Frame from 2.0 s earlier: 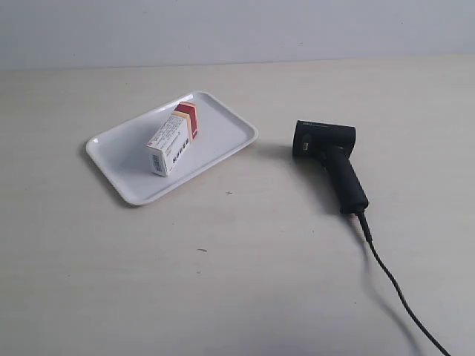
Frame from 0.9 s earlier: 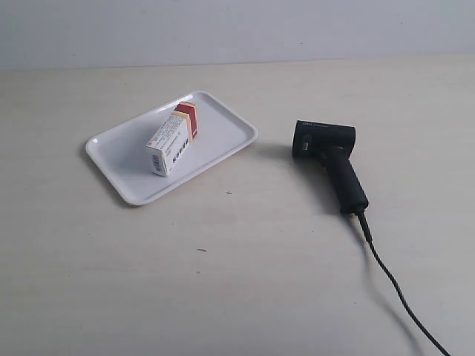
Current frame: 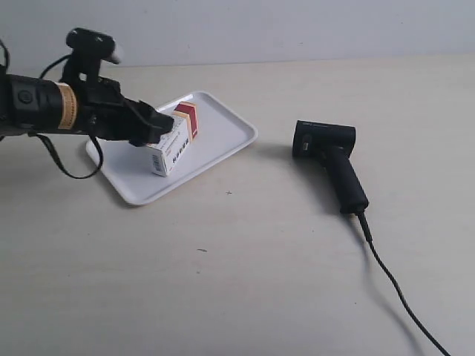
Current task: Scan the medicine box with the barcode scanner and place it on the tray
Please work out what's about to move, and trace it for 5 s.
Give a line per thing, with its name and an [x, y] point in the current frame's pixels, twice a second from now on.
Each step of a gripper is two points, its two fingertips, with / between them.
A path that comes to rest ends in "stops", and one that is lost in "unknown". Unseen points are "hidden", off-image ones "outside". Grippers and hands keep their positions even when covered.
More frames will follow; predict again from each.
robot's left gripper: [145, 111]/[175, 125] [160, 127]/[206, 152] [172, 138]/[187, 146] stops
robot's right gripper: outside outside outside [422, 142]/[422, 142] [336, 141]/[339, 142] [326, 128]/[360, 130] [321, 126]/[366, 128] [318, 135]/[367, 130] [317, 152]/[364, 147] [305, 158]/[349, 153] [313, 158]/[349, 154]

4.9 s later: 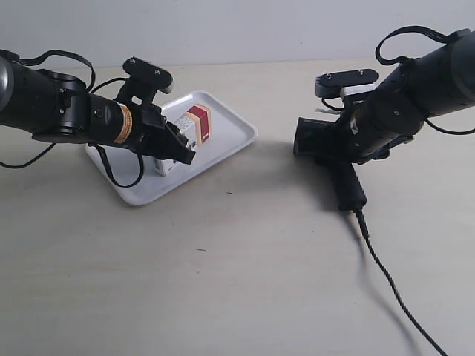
white and red medicine box: [180, 139] [180, 125] [162, 82] [171, 71] [175, 65] [171, 65] [166, 65] [163, 66] [154, 71] stops
black corded barcode scanner: [332, 159] [330, 156] [332, 156] [332, 146] [326, 141] [312, 144] [298, 147] [295, 151] [297, 135] [287, 136] [303, 131]
robot's left gripper: [172, 137]/[187, 145] [171, 124]/[186, 132] [151, 79]/[168, 89] [153, 80]/[171, 85] [169, 83]/[180, 73] [172, 76]/[178, 61] [164, 75]/[168, 58] [162, 76]/[165, 57] [154, 82]/[155, 62] [150, 82]/[151, 61] [153, 84]/[155, 64]
robot's right gripper: [313, 158]/[350, 154] [311, 156]/[347, 152] [312, 155]/[347, 152] [322, 135]/[360, 130] [294, 132]/[332, 125] [280, 145]/[316, 137] [277, 144]/[313, 135] [274, 148]/[310, 139] [276, 131]/[313, 121] [263, 139]/[299, 127] [287, 128]/[324, 119]

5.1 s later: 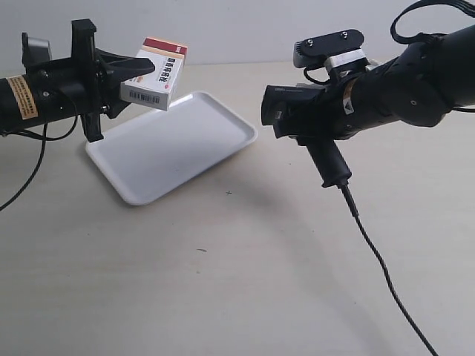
white and red medicine box: [154, 73] [157, 80] [163, 96] [170, 114] [174, 118] [177, 112] [176, 106] [171, 100] stops
black corded barcode scanner: [308, 129] [322, 157] [325, 167] [324, 172] [325, 168] [328, 158] [324, 154] [309, 161] [309, 166] [319, 145] [322, 155]
robot's left gripper: [153, 84]/[155, 64] [155, 89]/[158, 71] [155, 117]/[161, 102] [170, 131]/[174, 115] [177, 130]/[181, 115] [182, 129]/[186, 114] [178, 110]/[178, 93] [171, 110]/[171, 92] stops
robot's right gripper: [287, 128]/[324, 119] [302, 153]/[338, 144] [302, 172]/[338, 163] [301, 173]/[340, 164] [294, 174]/[339, 168] [306, 171]/[341, 166] [294, 159]/[329, 153] [286, 163]/[321, 156] [285, 169]/[320, 161] [294, 148]/[329, 138] [295, 158]/[330, 147]

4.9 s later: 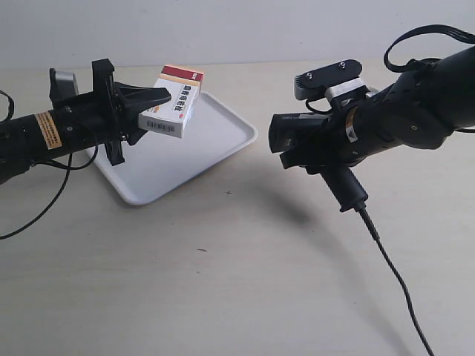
white and red medicine box: [171, 101] [171, 101] [171, 101] [170, 100] [170, 101] [171, 101] [172, 107] [171, 103] [168, 89] [169, 92] [171, 98]
black corded barcode scanner: [320, 156] [330, 150] [330, 150] [330, 149] [345, 143] [346, 140] [338, 154] [338, 164] [339, 167] [339, 170] [338, 174]
robot's left gripper: [171, 111]/[171, 93] [171, 111]/[171, 93] [171, 111]/[171, 93] [171, 111]/[170, 92] [171, 112]/[171, 93] [171, 111]/[171, 93] [170, 113]/[172, 97] [171, 118]/[175, 105] [169, 99]/[172, 84] [164, 99]/[170, 86] [166, 107]/[173, 95]
robot's right gripper: [296, 158]/[330, 148] [305, 153]/[339, 143] [304, 147]/[338, 138] [304, 152]/[338, 141] [320, 144]/[354, 134] [327, 143]/[362, 133] [315, 148]/[350, 144] [316, 169]/[351, 166] [317, 170]/[352, 167] [317, 171]/[353, 168] [311, 176]/[352, 173]

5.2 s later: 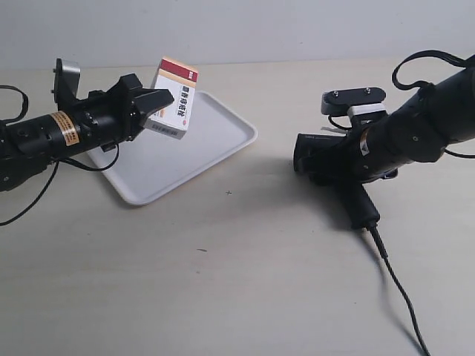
white and red medicine box: [171, 98] [171, 98] [171, 98] [159, 93] [162, 102] [162, 114] [162, 126] [162, 133] stops
black corded barcode scanner: [338, 175] [340, 166] [343, 157] [330, 159] [318, 160] [320, 162] [321, 164] [323, 167] [326, 172] stops
robot's left gripper: [166, 107]/[173, 95] [167, 106]/[173, 94] [166, 107]/[172, 95] [155, 102]/[161, 91] [154, 109]/[164, 103] [155, 126]/[170, 127] [139, 131]/[182, 137] [146, 87]/[191, 102] [164, 89]/[192, 99] [181, 78]/[182, 78] [122, 75]/[122, 75]
robot's right gripper: [309, 175]/[353, 171] [321, 172]/[356, 168] [320, 159]/[356, 155] [308, 162]/[343, 158] [297, 162]/[331, 158] [297, 162]/[331, 158] [298, 164]/[333, 159] [300, 177]/[335, 172] [299, 176]/[336, 172] [324, 111]/[373, 105] [403, 50]/[404, 50]

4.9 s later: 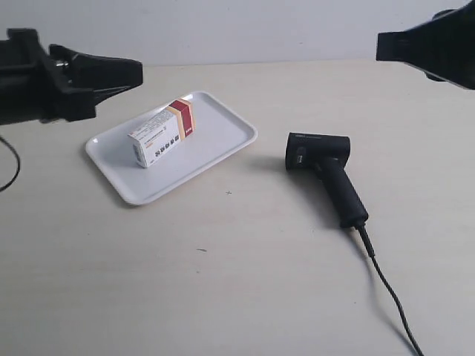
robot's left gripper: [141, 71]/[142, 71] [69, 132]/[69, 133] outside outside outside stops
robot's right gripper: [398, 48]/[399, 48] [414, 47]/[414, 47] [414, 46]/[414, 46] [414, 46]/[414, 46] [414, 47]/[414, 47] [414, 47]/[414, 47] [437, 175]/[437, 175] outside outside stops

